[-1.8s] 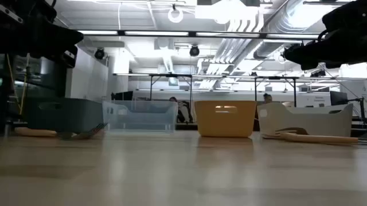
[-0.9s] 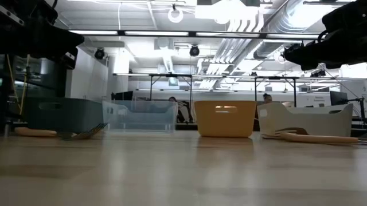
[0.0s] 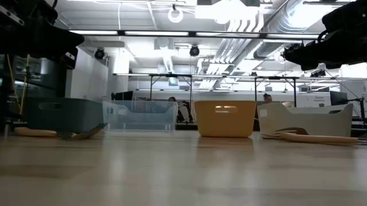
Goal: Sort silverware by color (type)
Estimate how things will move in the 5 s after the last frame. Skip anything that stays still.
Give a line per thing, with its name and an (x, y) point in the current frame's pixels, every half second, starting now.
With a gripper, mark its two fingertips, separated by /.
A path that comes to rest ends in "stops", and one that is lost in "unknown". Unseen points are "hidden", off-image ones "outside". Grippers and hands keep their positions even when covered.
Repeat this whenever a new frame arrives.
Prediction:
robot's right gripper: (292, 55)/(284, 58) (292, 55)/(284, 58) (292, 55)/(284, 58) (292, 54)/(284, 58) (292, 55)/(284, 58) (292, 55)/(284, 58) (292, 33)/(284, 38) outside outside (328, 88)/(331, 91) (347, 138)/(349, 136)

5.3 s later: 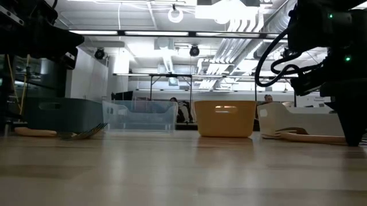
fork with wooden handle: (335, 139) (292, 103) (248, 67) (209, 34) (205, 31) (205, 31) (201, 32) (194, 33) (188, 34) (163, 42) (137, 49)
robot's left gripper: (83, 40)/(83, 40) (83, 40)/(83, 40) (83, 40)/(83, 40) (83, 40)/(83, 40) (83, 40)/(83, 40) (84, 18)/(84, 18) (101, 11)/(100, 9) (130, 4)/outside (171, 9)/outside (177, 15)/(176, 4) (170, 23)/(170, 19)
robot's right gripper: (350, 147)/(352, 144) (357, 145)/(357, 144) (317, 79)/(315, 81) (201, 20)/(201, 22) (199, 19)/(199, 20) (199, 19)/(199, 20) (196, 22)/(196, 24) (194, 16)/(194, 18) (182, 31)/(182, 32) (170, 44)/(170, 45) (176, 44)/(178, 49)

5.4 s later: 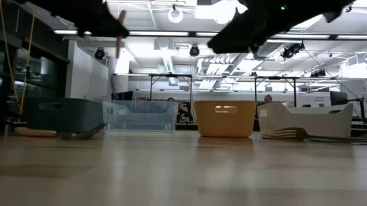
fork with wooden handle: (117, 55) (95, 58) (97, 66) (73, 58) (79, 86) (75, 100) hidden hidden hidden hidden hidden
robot's left gripper: (125, 35)/(127, 33) (101, 42)/(105, 42) (107, 50)/(110, 50) (86, 56)/(89, 56) (92, 83)/(95, 84) (84, 94)/(90, 96) (103, 72)/(112, 70) (121, 44)/(118, 30) (72, 94)/(49, 95) (61, 129)/(42, 135) (61, 134)/(45, 139)
robot's right gripper: (209, 46)/(213, 51) (215, 48)/(220, 53) (216, 50)/(221, 56) stops

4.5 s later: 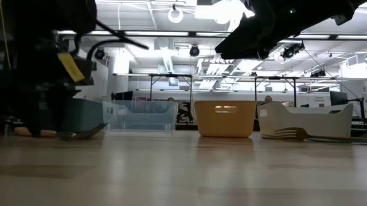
fork with wooden handle: (52, 133) (50, 133) (49, 134) (49, 124) (86, 83) (149, 26) (147, 32) (147, 33) (127, 46) (79, 78) (68, 101)
robot's left gripper: (61, 129)/(42, 135) (61, 134)/(45, 139) (55, 138)/(47, 139) (55, 134)/(54, 134) (119, 59)/(119, 59) (153, 5)/(153, 5) (150, 14)/(150, 14) (150, 15)/(150, 15) (133, 38)/(133, 38) (89, 75)/(90, 75) (79, 99)/(80, 99)
robot's right gripper: (216, 51)/(220, 57) (216, 51)/(220, 57) (216, 50)/(220, 57) (216, 51)/(220, 57) (217, 53)/(221, 59) (215, 45)/(217, 54) stops

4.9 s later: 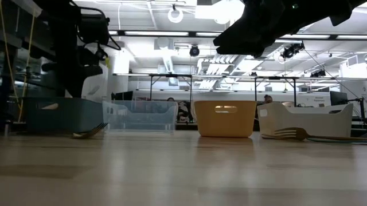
robot's left gripper: (78, 98)/(79, 98) (80, 99)/(82, 99) (116, 65)/(121, 62) (144, 4)/outside (140, 14)/(138, 5) (140, 10)/(138, 0) stops

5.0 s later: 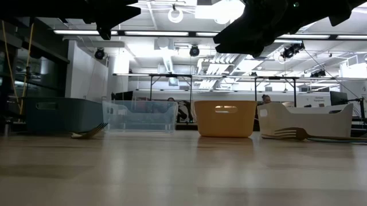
robot's right gripper: (214, 41)/(215, 50) (214, 42)/(215, 50) (215, 43)/(216, 51) (215, 43)/(216, 51) (215, 43)/(216, 51) (215, 43)/(216, 51) (216, 46)/(217, 54) (216, 46)/(217, 54) (216, 46)/(217, 54) (230, 20)/(228, 41) outside

